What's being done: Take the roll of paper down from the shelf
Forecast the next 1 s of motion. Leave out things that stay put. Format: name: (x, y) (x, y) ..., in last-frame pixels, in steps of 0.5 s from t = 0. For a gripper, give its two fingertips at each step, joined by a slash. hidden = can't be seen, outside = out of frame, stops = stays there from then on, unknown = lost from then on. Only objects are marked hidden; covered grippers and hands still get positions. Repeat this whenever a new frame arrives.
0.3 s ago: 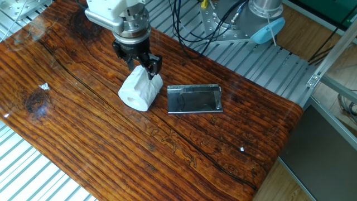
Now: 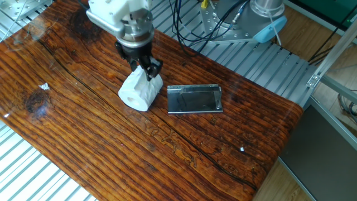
gripper: (150, 78)/(136, 70) (153, 86)/(143, 78) (154, 91)/(149, 86)

